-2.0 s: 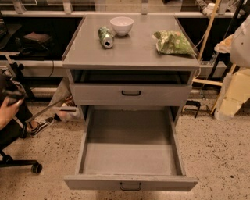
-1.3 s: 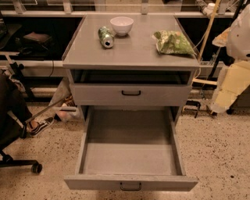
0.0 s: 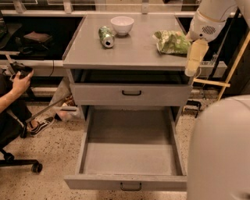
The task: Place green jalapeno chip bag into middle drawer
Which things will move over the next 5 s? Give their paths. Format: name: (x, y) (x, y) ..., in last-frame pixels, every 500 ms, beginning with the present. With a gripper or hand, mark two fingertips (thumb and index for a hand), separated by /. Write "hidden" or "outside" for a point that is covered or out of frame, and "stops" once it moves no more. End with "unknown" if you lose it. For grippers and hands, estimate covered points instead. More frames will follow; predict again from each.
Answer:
black handheld controller: (22, 71) (2, 86) (5, 118) (13, 95) (12, 92) (7, 101) (1, 109) (12, 98) (23, 87) (14, 86) (13, 86)
robot gripper: (189, 75)/(187, 37) (183, 67)/(188, 34) (183, 60)/(190, 27) (184, 57)/(192, 27) (179, 55)/(187, 26) (170, 54)/(180, 25) (162, 53)/(173, 24) (165, 53)/(176, 27) (168, 54)/(178, 30) (160, 55)/(170, 31) (154, 54)/(163, 33)
human hand: (19, 72)/(33, 71) (3, 89)/(7, 90) (2, 123)/(13, 119) (8, 99)/(22, 98) (8, 95)/(21, 95) (4, 103)/(15, 102) (1, 110)/(9, 109) (10, 101)/(22, 100) (20, 91)/(34, 92) (11, 89)/(25, 89) (8, 88)/(22, 90)

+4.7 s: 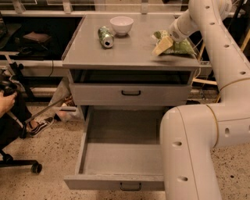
green jalapeno chip bag: (173, 43) (173, 43) (172, 44) (174, 44) (191, 40) (222, 34) (231, 33) (230, 34) hidden hidden hidden
black handheld controller: (7, 89) (16, 85) hidden hidden hidden (14, 84) hidden hidden hidden hidden hidden
robot gripper: (154, 55)/(164, 32) (154, 54)/(162, 33) (157, 51)/(162, 37) (164, 45)/(167, 39) (185, 37)/(187, 32) (216, 30)/(219, 25) (226, 29)/(229, 24) (225, 30)/(228, 25) outside outside outside
human hand: (2, 91)/(16, 93) (11, 87)/(25, 89) outside outside outside (12, 86)/(24, 89) outside outside outside outside outside

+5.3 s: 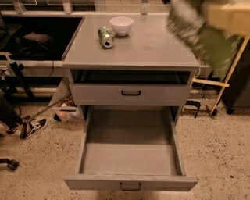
green jalapeno chip bag: (204, 29) (181, 36) (150, 56) (113, 83) (98, 103) (106, 105) (118, 107) (126, 116) (131, 119) (136, 125) (141, 138)
robot gripper: (203, 14)/(207, 5) (179, 27)/(185, 18) (148, 54)/(156, 42) (112, 87)/(121, 73) (96, 107)/(100, 96) (104, 108)/(108, 97) (114, 109)/(118, 100) (121, 117)/(124, 108) (125, 119)/(128, 111) (130, 125)/(133, 117) (135, 137)/(137, 130)

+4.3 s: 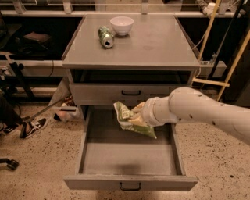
green jalapeno chip bag: (134, 121) (139, 133) (144, 146) (147, 155) (148, 155) (148, 157) (148, 160) stops
robot gripper: (128, 121)/(131, 112) (133, 133)/(136, 126) (139, 146)/(140, 139) (142, 154)/(143, 148) (143, 155)/(144, 148) (142, 157)/(143, 147) (143, 168)/(147, 135) (145, 169)/(151, 134) (146, 175)/(156, 135) (145, 183)/(162, 136) (145, 191)/(167, 137)

